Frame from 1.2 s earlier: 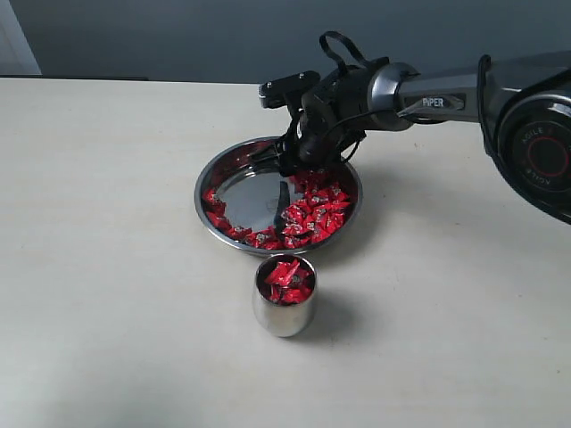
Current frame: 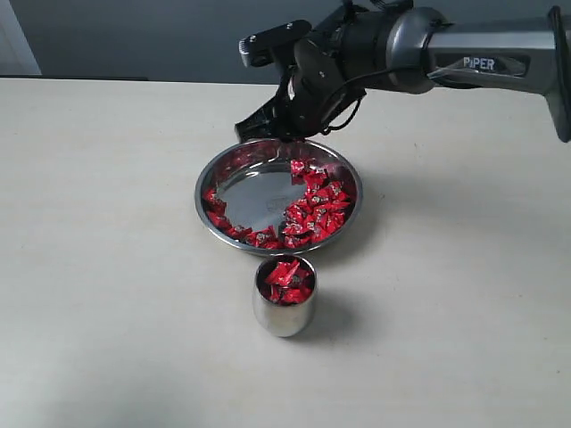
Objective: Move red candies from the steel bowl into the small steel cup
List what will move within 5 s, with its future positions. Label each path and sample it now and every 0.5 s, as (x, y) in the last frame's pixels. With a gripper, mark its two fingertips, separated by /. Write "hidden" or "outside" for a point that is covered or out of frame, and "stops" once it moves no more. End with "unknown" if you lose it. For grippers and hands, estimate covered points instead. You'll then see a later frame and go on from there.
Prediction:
red wrapped candy: (296, 139) hidden hidden hidden hidden hidden hidden (292, 282) stops
robot's right gripper: (282, 135)/(295, 131) (276, 194)/(277, 193) (275, 256)/(277, 256) (269, 291)/(270, 291) (265, 286)/(266, 286) (256, 291)/(273, 278) (257, 260)/(282, 241) (418, 173)/(418, 173) outside outside outside

